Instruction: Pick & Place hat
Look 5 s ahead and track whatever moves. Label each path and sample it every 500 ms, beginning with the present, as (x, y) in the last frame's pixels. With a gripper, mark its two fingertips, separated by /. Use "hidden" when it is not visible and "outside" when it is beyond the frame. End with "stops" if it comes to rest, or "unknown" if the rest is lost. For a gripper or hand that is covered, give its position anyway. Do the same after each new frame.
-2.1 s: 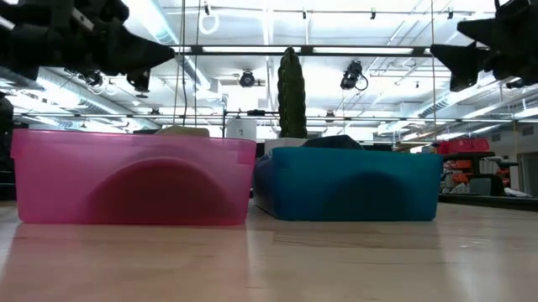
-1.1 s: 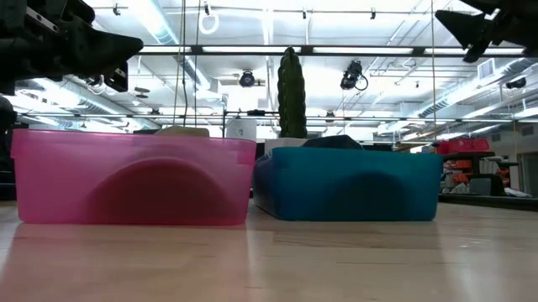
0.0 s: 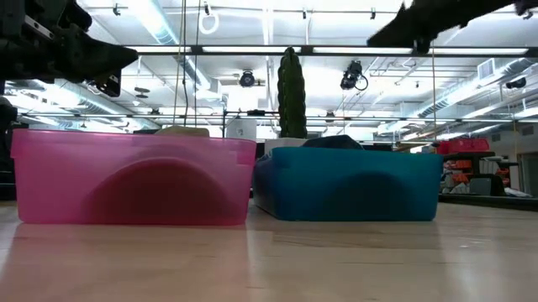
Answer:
robot's right gripper: (369, 39)/(369, 39) (351, 106)/(351, 106) (337, 185)/(337, 185) (339, 165)/(339, 165) (339, 109)/(339, 111) (328, 79)/(328, 82) (338, 30)/(337, 33) (368, 2)/(366, 5) outside outside outside

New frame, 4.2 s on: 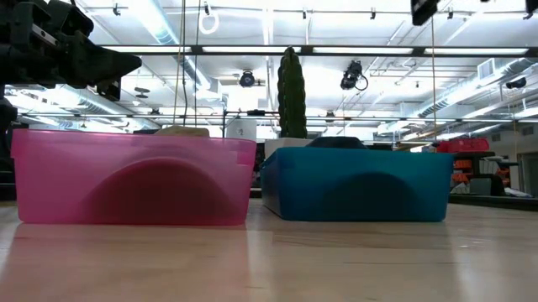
robot's right gripper: outside outside outside (444, 17)/(441, 20) (436, 80)/(433, 80) (437, 72)/(433, 72) stops

